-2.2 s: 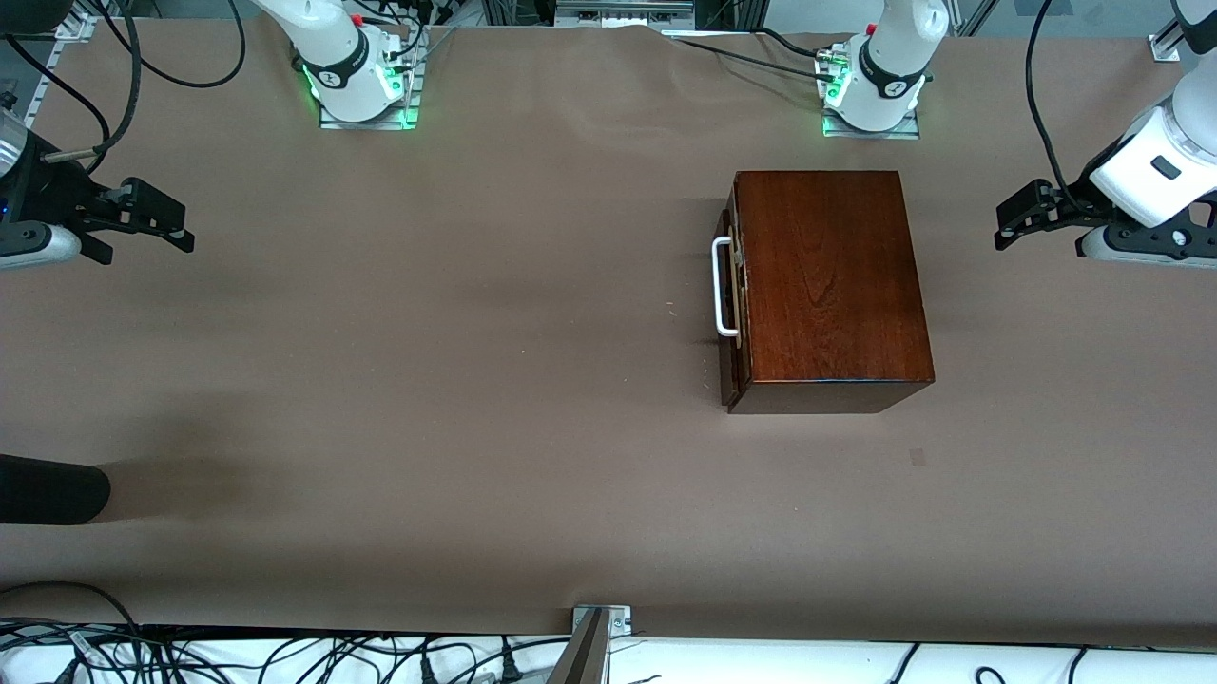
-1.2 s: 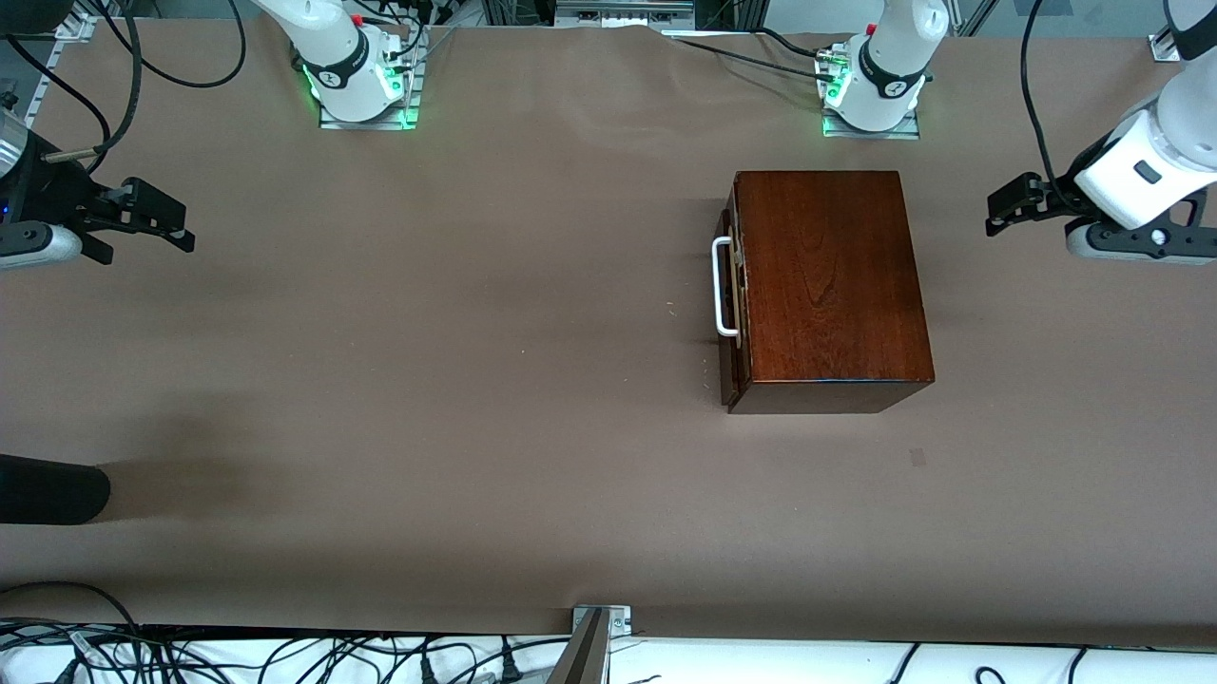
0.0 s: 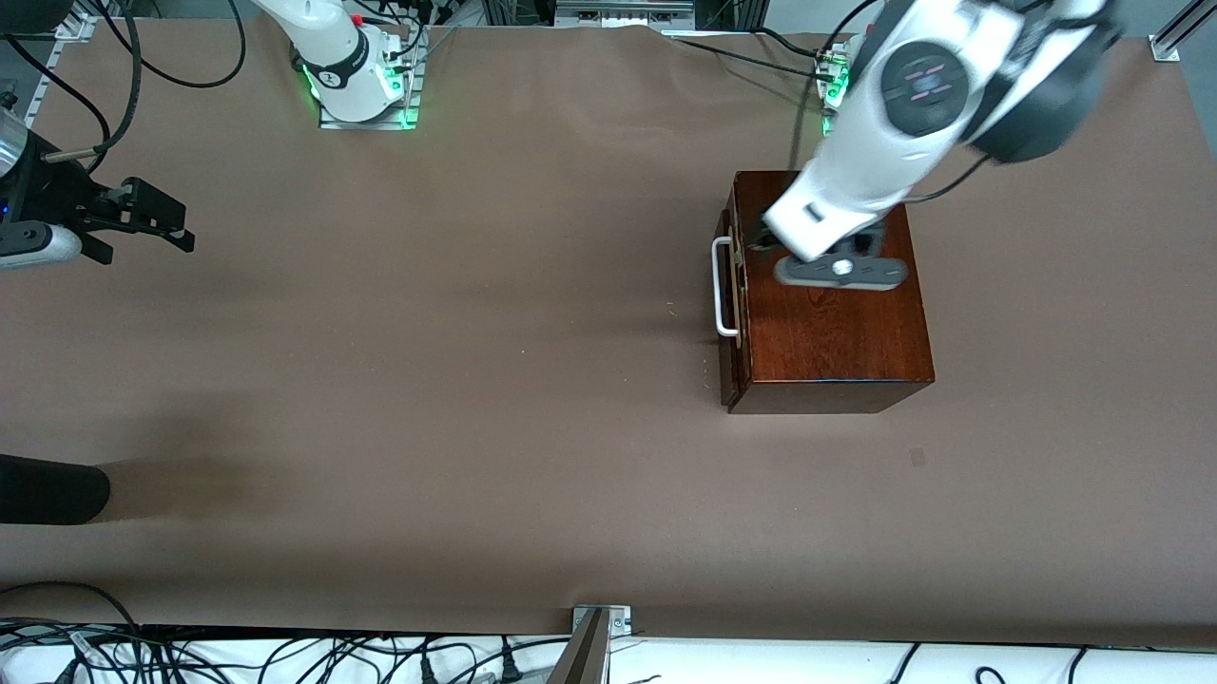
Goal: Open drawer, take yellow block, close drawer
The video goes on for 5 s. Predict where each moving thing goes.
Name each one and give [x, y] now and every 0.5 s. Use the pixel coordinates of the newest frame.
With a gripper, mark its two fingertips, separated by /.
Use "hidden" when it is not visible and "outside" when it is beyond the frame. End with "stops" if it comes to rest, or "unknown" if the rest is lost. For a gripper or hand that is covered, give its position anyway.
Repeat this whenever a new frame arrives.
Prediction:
wooden drawer with white handle: [820, 291] [820, 291] [820, 291] [820, 291] [820, 291] [820, 291] [820, 291] [820, 291] [812, 291] [785, 291] [766, 291]
robot's left gripper: [767, 247]/[834, 251] [684, 261]/[744, 261] [686, 278]/[743, 278] [685, 275]/[740, 274] [680, 273]/[734, 272] [680, 273]/[734, 271] [677, 277]/[730, 274] [670, 277]/[722, 274] [665, 282]/[716, 278] [630, 283]/[682, 278] [609, 285]/[661, 280]

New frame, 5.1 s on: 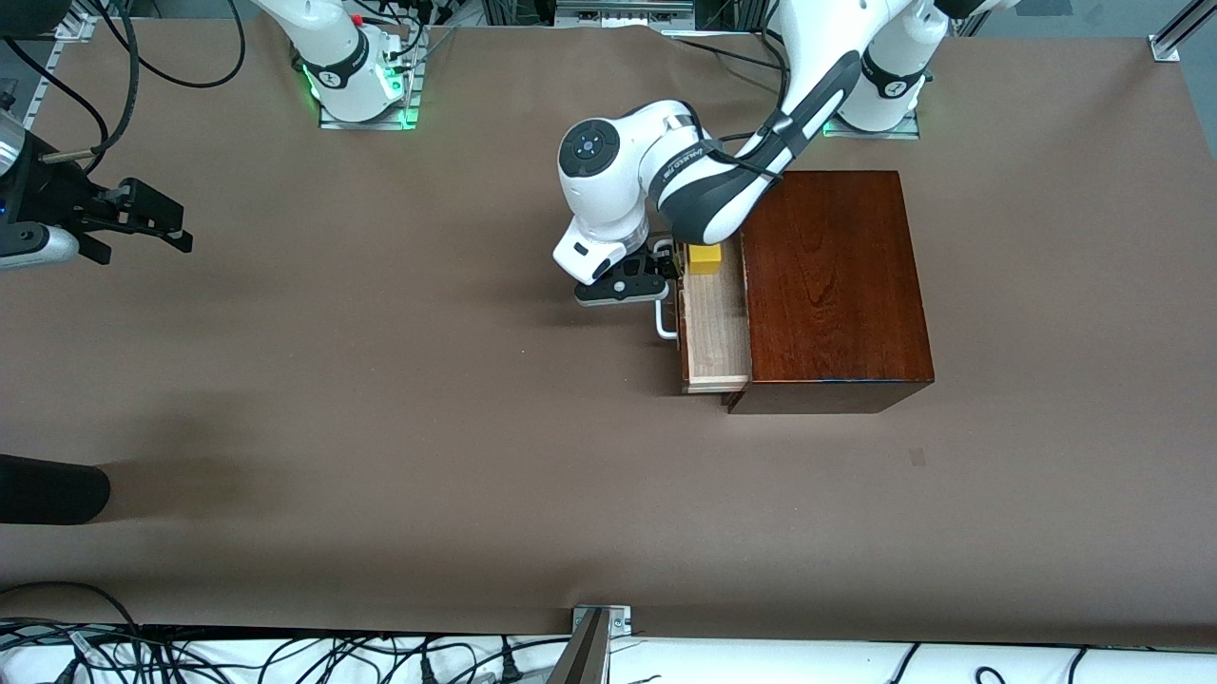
yellow block: [704, 253] [704, 253] [704, 253] [704, 253] [704, 253] [704, 253] [704, 253] [704, 253] [678, 253] [649, 254] [445, 317]
robot's left gripper: [606, 287]/[659, 282] [651, 265]/[712, 258] [809, 284]/[883, 282] [940, 277]/[1019, 286] [991, 254]/[1068, 264] [980, 244]/[1055, 257] [978, 244]/[1054, 257] [971, 243]/[1046, 257] [969, 242]/[1045, 257] [969, 242]/[1044, 257] [948, 223]/[1023, 241]
robot's right gripper: [111, 257]/[187, 246] [114, 258]/[188, 248] [176, 267]/[249, 250] [338, 265]/[397, 227] [553, 247]/[587, 196] [680, 255]/[692, 208] [700, 269]/[702, 223] [701, 273]/[701, 231] [705, 269]/[705, 243] [666, 256]/[674, 226] [424, 334]/[458, 303]

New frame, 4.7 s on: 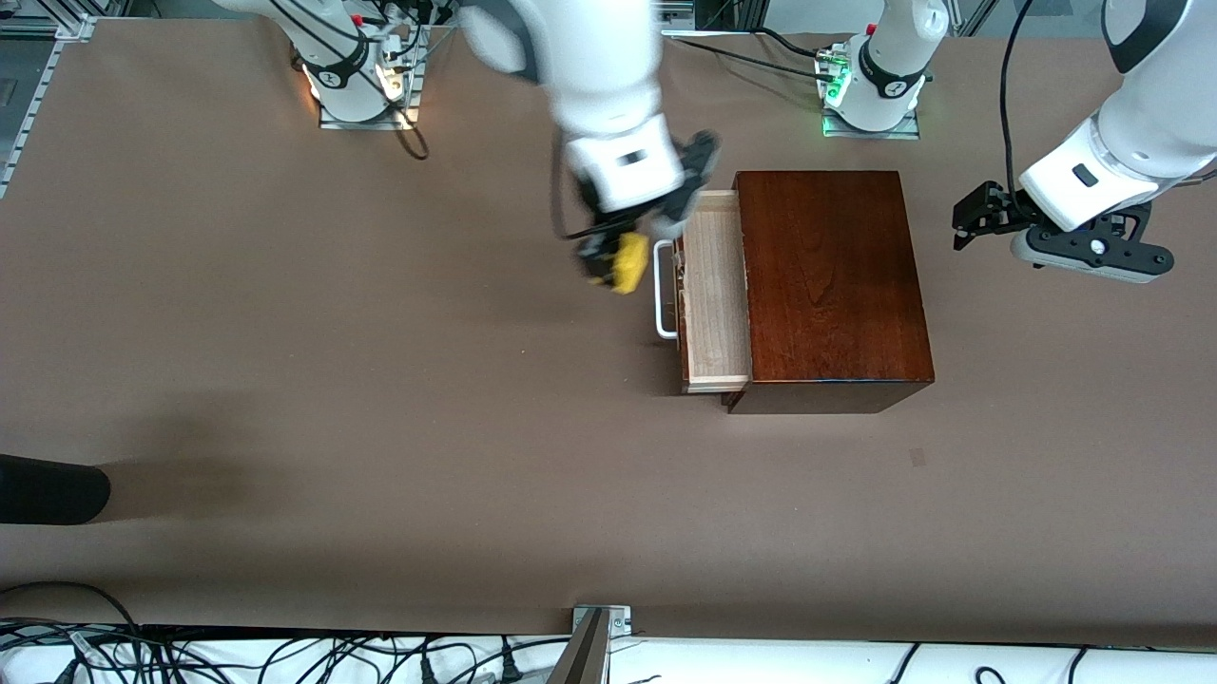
wooden drawer with white handle: [761, 291] [761, 291] [761, 291] [761, 291] [761, 291] [761, 291] [787, 291] [815, 291] stops
yellow block: [622, 262] [396, 328] [332, 335] [340, 335] stops
robot's left gripper: [964, 241]/[1039, 256] [922, 211]/[995, 233] [848, 182]/[909, 221] [720, 176]/[751, 229] [629, 222]/[648, 274] [630, 249]/[632, 301] [670, 252]/[669, 305] [711, 254]/[714, 307] [716, 256]/[721, 312] [809, 252]/[831, 315] [923, 272]/[972, 332]
robot's right gripper: [606, 284]/[622, 253] [331, 336]/[367, 310] [289, 336]/[322, 321] [324, 338]/[354, 331] [335, 337]/[363, 333] [337, 342]/[365, 339] [328, 343]/[368, 339] [288, 332]/[343, 324] [222, 274]/[287, 258] [167, 247]/[240, 230] [165, 249]/[238, 232]

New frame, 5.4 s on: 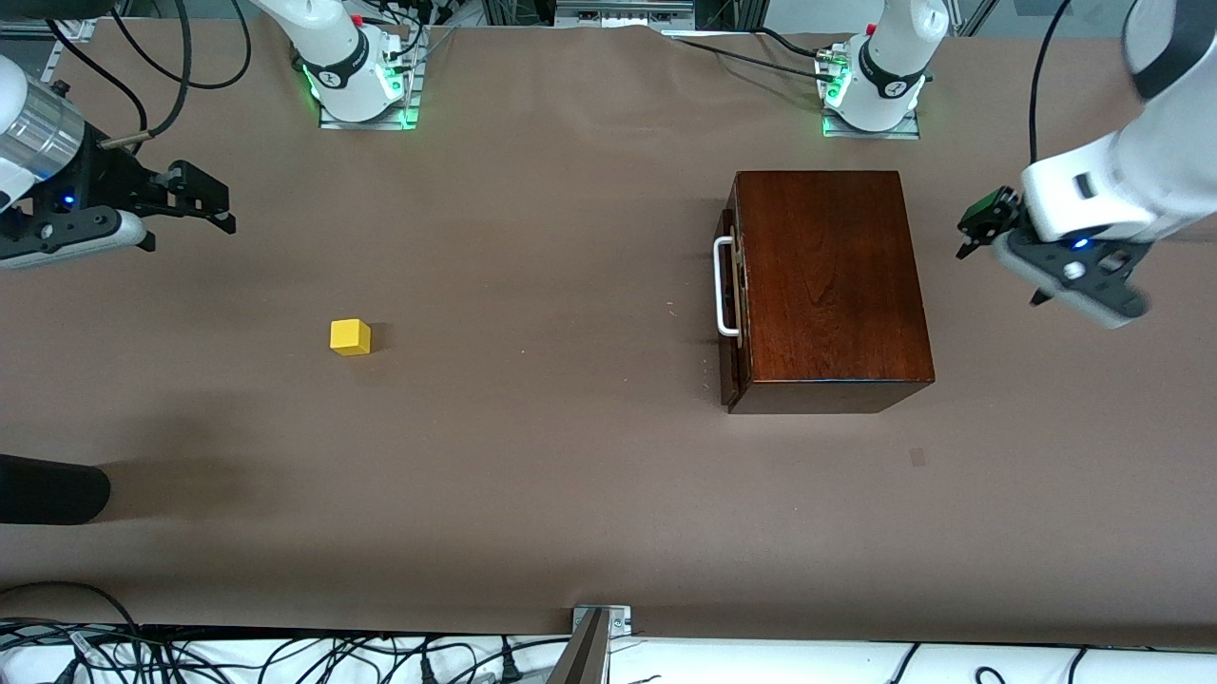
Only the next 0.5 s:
robot's left gripper: [971, 253]/[1041, 295] [994, 245]/[1073, 251]

